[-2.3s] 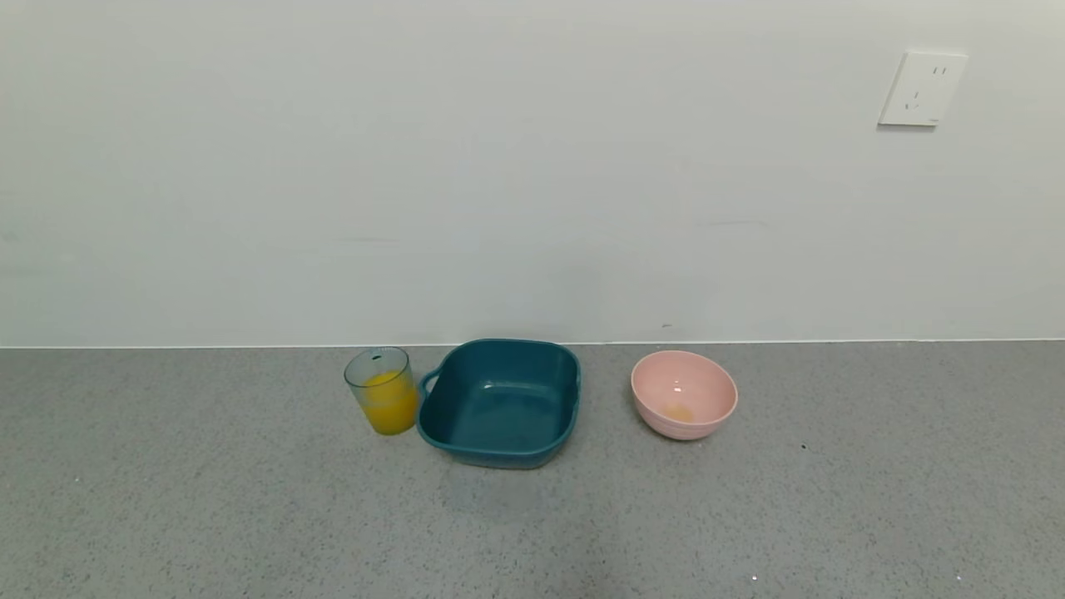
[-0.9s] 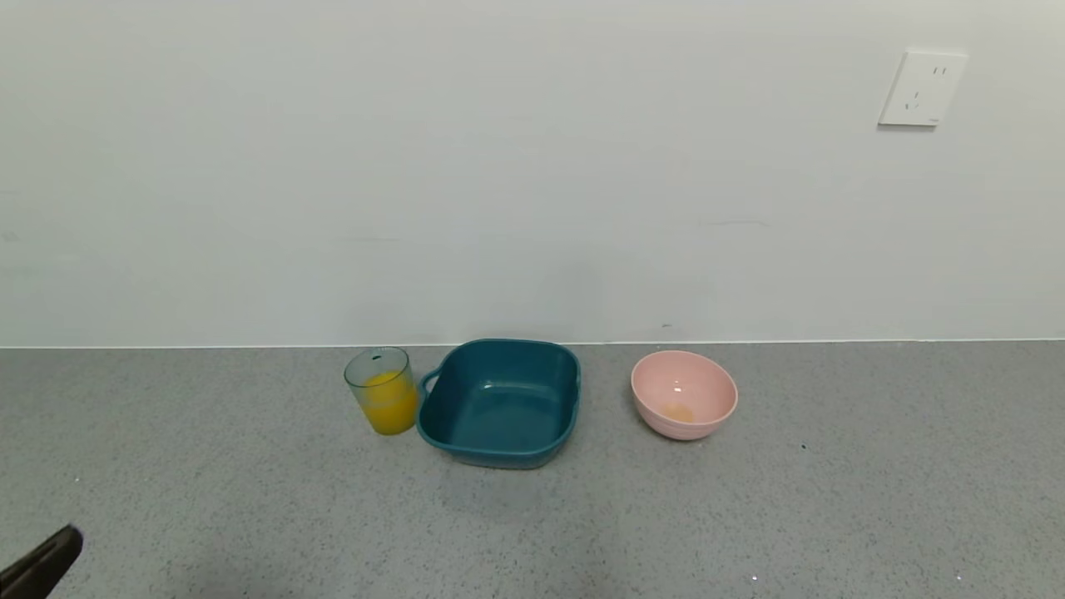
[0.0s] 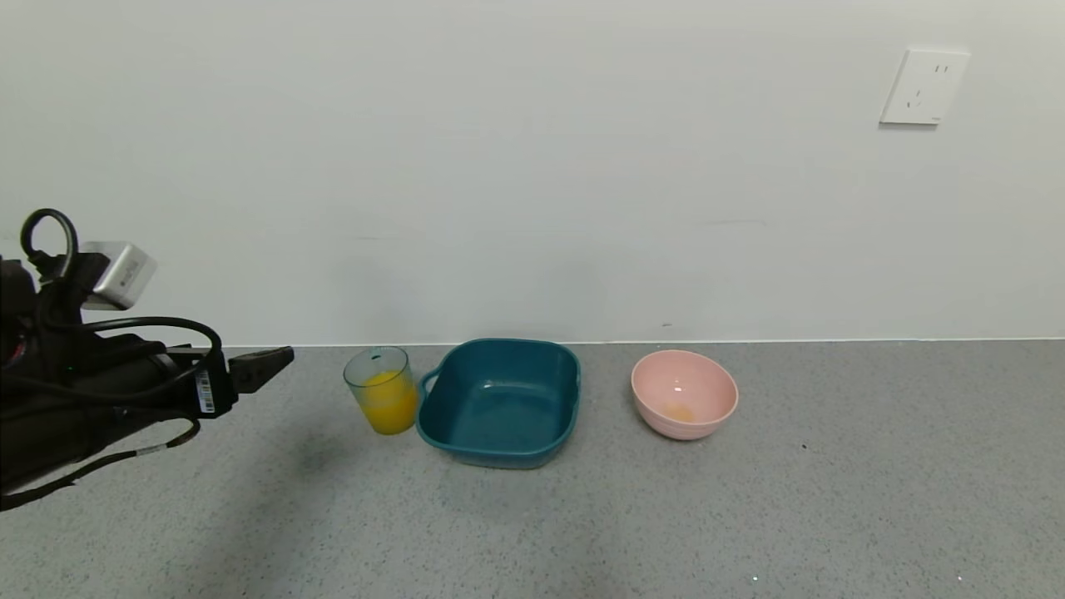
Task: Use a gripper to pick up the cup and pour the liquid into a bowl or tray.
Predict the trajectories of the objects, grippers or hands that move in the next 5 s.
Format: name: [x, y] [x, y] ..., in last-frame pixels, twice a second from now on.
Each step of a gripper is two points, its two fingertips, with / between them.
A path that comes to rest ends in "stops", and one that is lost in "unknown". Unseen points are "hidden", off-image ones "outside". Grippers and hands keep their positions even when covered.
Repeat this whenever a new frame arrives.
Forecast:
translucent blue cup: [383, 391] [383, 391] [383, 391] [383, 391] [383, 391] [383, 391] [383, 391] [383, 391] [384, 390] [383, 382] [380, 369]
robot's left gripper: [186, 351]/[284, 351] [240, 381]/[325, 382] [278, 388]/[354, 390] [313, 404]/[383, 407] [327, 411]/[394, 415] [347, 400]/[409, 404] [351, 388]/[413, 392] [355, 386]/[415, 390] [363, 387]/[409, 390] [361, 385]/[407, 389] [355, 367]/[402, 371]

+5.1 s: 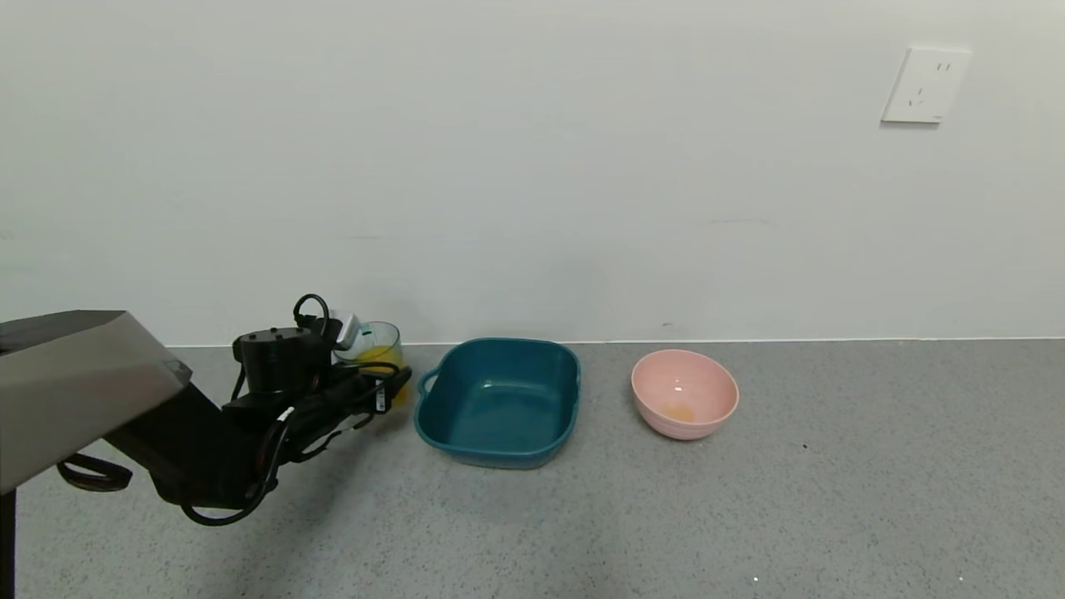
translucent blue cup: [379, 366] [375, 343] [381, 324] [407, 320] [421, 321] [432, 322] [436, 324] [437, 323] stops
robot's left gripper: [352, 363]/[399, 368] [345, 339]/[394, 349] [354, 317]/[404, 335] [374, 308]/[419, 335] [385, 309]/[425, 343] [396, 312]/[431, 351] [399, 309]/[427, 352] [400, 302]/[420, 350] [404, 296]/[413, 347] [409, 288]/[406, 339] [415, 283]/[401, 333]

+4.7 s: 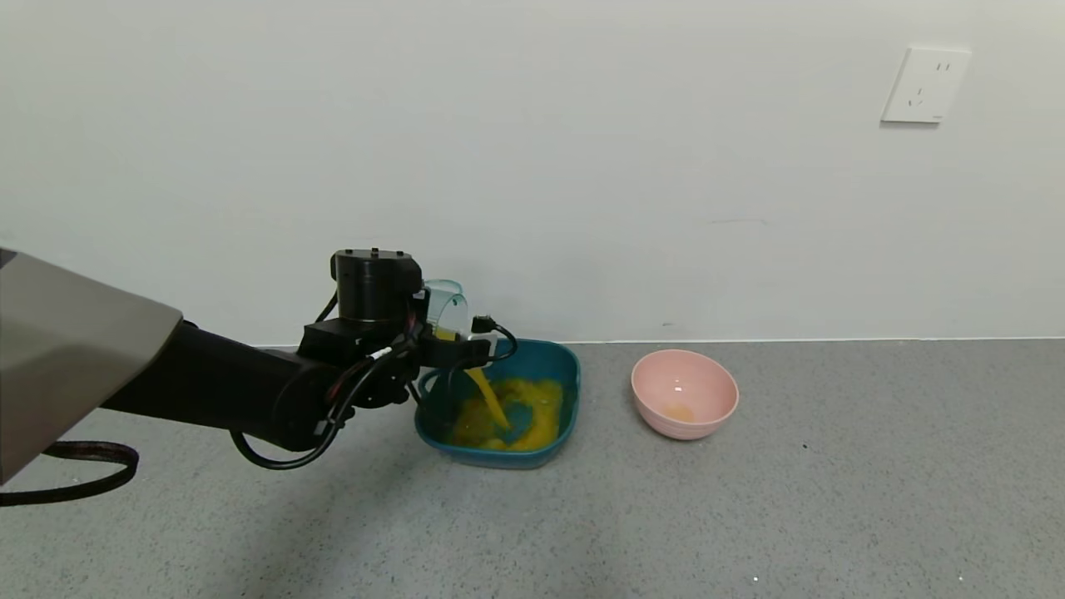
translucent blue cup: [439, 314] [443, 318] [447, 322] [452, 324] [445, 319] [417, 310] [362, 299] [337, 304] [319, 311] [324, 323] [344, 339]
robot's left gripper: [412, 284]/[405, 335] [419, 285]/[402, 335] [426, 290]/[405, 340] [434, 292]/[412, 341] [428, 287]/[414, 339] [383, 286]/[395, 340] [316, 292]/[363, 334] [297, 303]/[359, 318] [288, 310]/[349, 314] [291, 321]/[350, 325] [317, 337]/[371, 340]

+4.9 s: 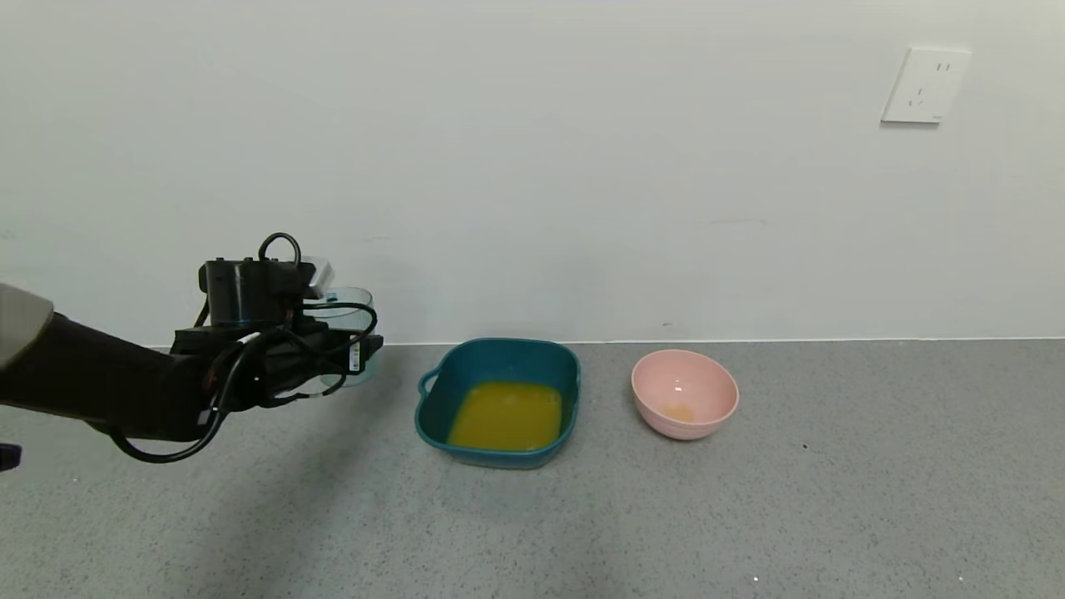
translucent blue cup: [343, 336] [354, 355] [365, 374] [369, 380] stops
robot's left gripper: [314, 334]/[368, 338] [333, 361]/[383, 364] [339, 372]/[388, 375] [342, 378]/[390, 380] [341, 380]/[393, 383] [336, 379]/[396, 383] [330, 379]/[394, 383] [320, 387]/[387, 391] [297, 393]/[371, 397] [249, 419]/[336, 422] [213, 450]/[309, 453]

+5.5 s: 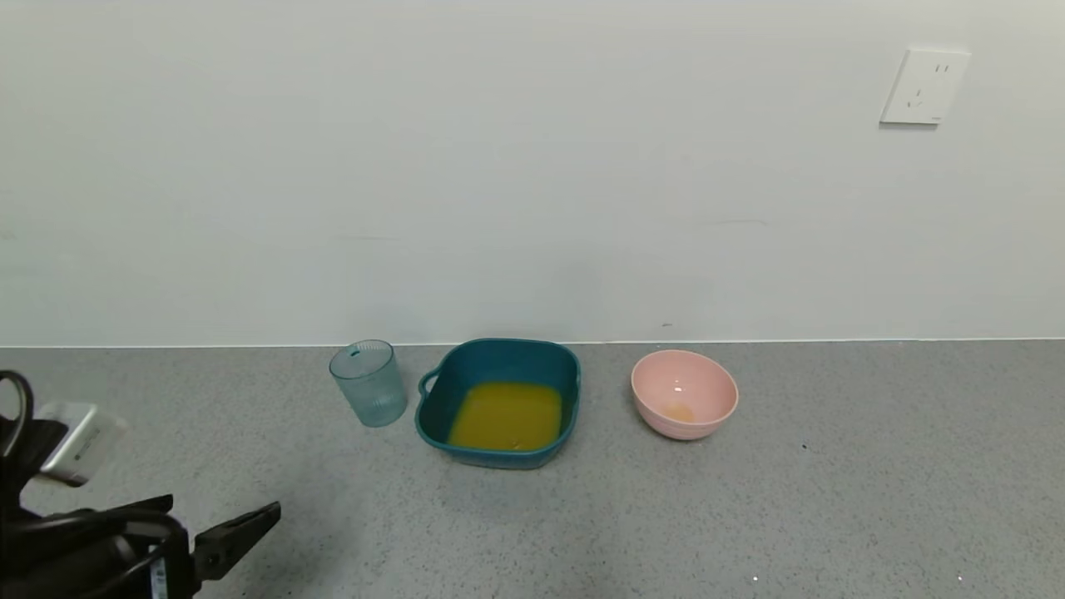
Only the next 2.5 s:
robot's left gripper: [160, 498]/[267, 502] outside outside outside outside outside

